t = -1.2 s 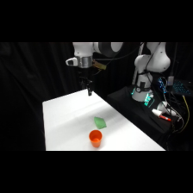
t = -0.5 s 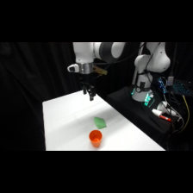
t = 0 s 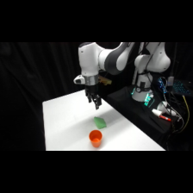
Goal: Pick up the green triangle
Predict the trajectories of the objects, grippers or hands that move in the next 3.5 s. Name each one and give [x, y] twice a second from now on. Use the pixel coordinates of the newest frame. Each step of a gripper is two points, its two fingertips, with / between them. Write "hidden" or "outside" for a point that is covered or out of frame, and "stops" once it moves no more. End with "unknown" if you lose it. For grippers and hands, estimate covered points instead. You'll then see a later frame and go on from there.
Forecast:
green triangular block: [100, 123] [100, 123] [98, 123] [96, 124] [95, 123] [96, 117] [91, 103] [89, 98]
robot gripper: [90, 102]/[97, 109] [95, 110]/[103, 118] [95, 116]/[101, 122] [95, 121]/[99, 125] [94, 123]/[98, 127] [95, 118]/[98, 121] [90, 104]/[93, 107] [87, 100]/[89, 103]

